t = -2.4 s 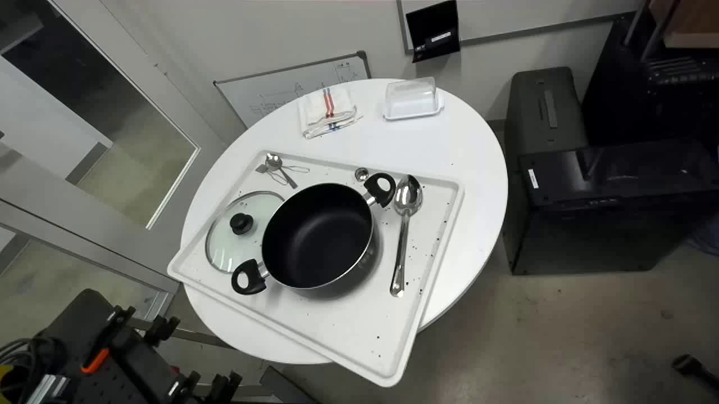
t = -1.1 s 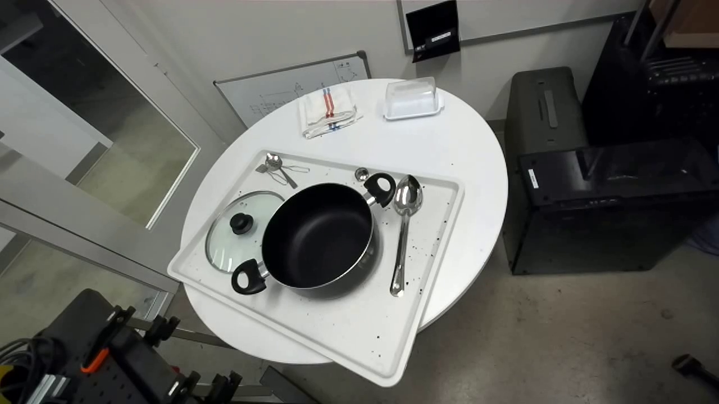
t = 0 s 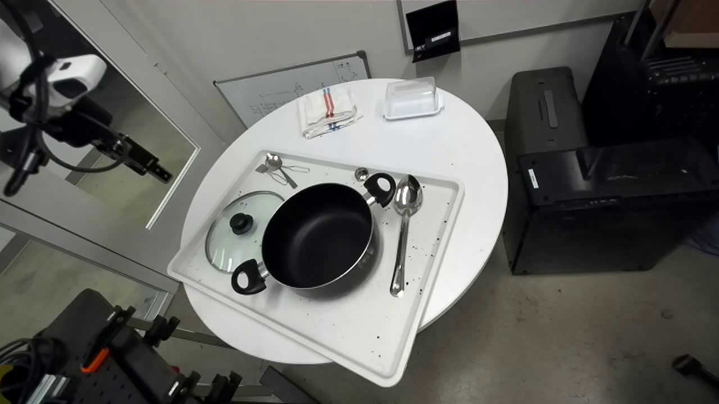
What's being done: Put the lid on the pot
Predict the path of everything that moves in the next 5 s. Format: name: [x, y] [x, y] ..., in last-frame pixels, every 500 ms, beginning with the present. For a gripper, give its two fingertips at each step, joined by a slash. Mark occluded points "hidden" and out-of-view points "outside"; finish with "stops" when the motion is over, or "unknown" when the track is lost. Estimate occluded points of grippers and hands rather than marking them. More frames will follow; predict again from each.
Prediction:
glass lid with black knob: [247, 231] [247, 231] [247, 231] [247, 231] [247, 231] [247, 231] [247, 230] [242, 227] [236, 222] [220, 212] [216, 211]
gripper: [171, 179]/[149, 172] [200, 206]/[181, 198] [219, 225]/[201, 217] [234, 230]/[218, 221] [243, 224]/[229, 214] [247, 224]/[233, 214] [246, 226]/[237, 219] [245, 224]/[238, 219] [234, 215]/[226, 210] [217, 204]/[209, 198] [212, 202]/[204, 196]

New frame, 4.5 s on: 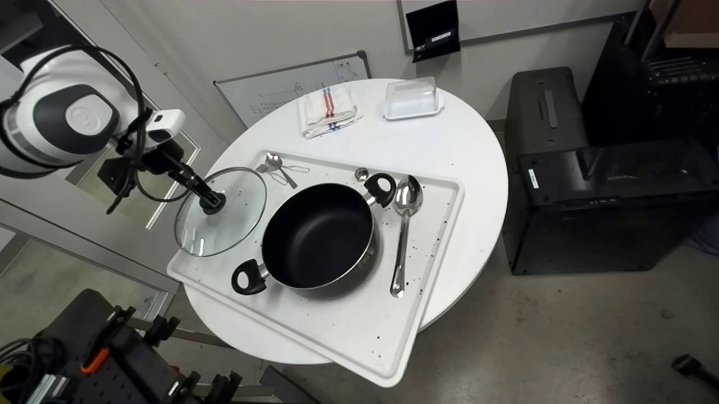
glass lid with black knob: [220, 212] [216, 211] [220, 211] [242, 216] [266, 222] [282, 222] [298, 222] [312, 224] [314, 229] stops
gripper: [218, 204]/[210, 199] [212, 202]/[204, 197] [216, 202]/[208, 194] [238, 207]/[232, 197] [262, 215]/[257, 202] [280, 215]/[276, 200] [297, 215]/[294, 201] [307, 219]/[303, 204] [307, 224]/[304, 210] [309, 228]/[306, 214] [309, 229]/[306, 215]

